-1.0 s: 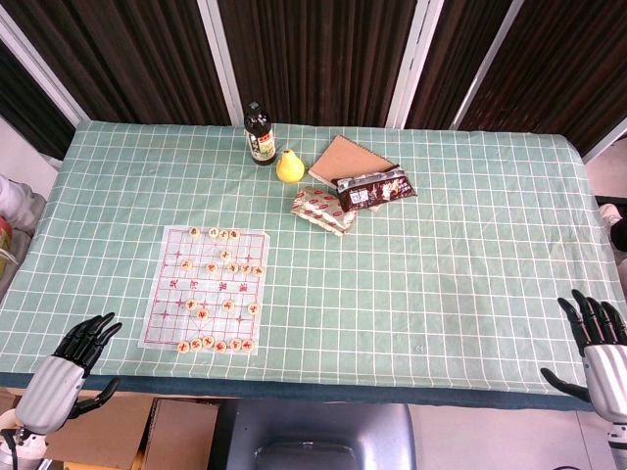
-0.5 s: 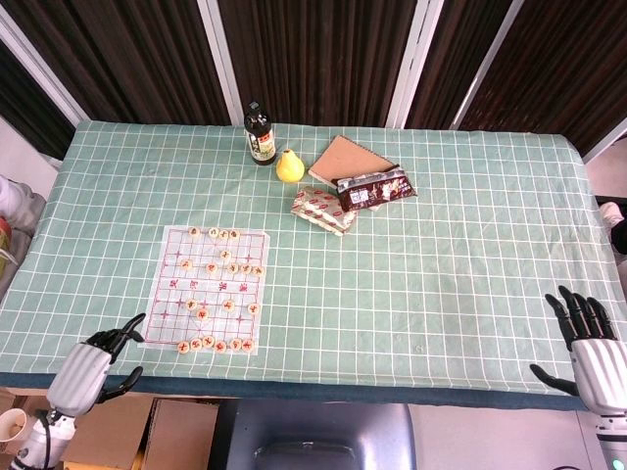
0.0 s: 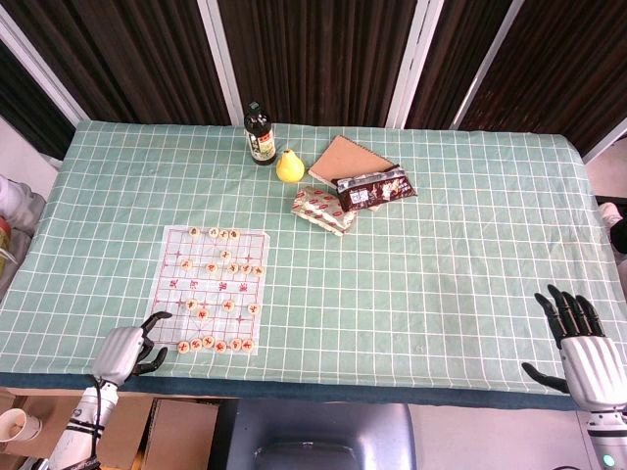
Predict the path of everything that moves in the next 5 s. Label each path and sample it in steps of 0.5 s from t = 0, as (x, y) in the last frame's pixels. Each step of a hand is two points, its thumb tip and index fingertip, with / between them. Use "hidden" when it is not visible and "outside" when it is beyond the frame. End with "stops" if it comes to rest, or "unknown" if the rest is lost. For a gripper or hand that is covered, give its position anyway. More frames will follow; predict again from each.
round wooden chess piece with red character: (183, 347) (183, 347) (183, 347) (183, 347) (183, 347) (185, 347) (182, 338) (189, 327) (197, 328) (200, 329) (203, 332)
left robot hand: (166, 349)/(171, 314) (181, 356)/(189, 324) (182, 359)/(189, 333) (180, 358)/(187, 338) (183, 355)/(188, 340) (185, 354)/(189, 341) (182, 346)/(186, 331) (189, 335)/(193, 320) (197, 336)/(200, 321) (199, 337)/(204, 320) (192, 338)/(198, 310)

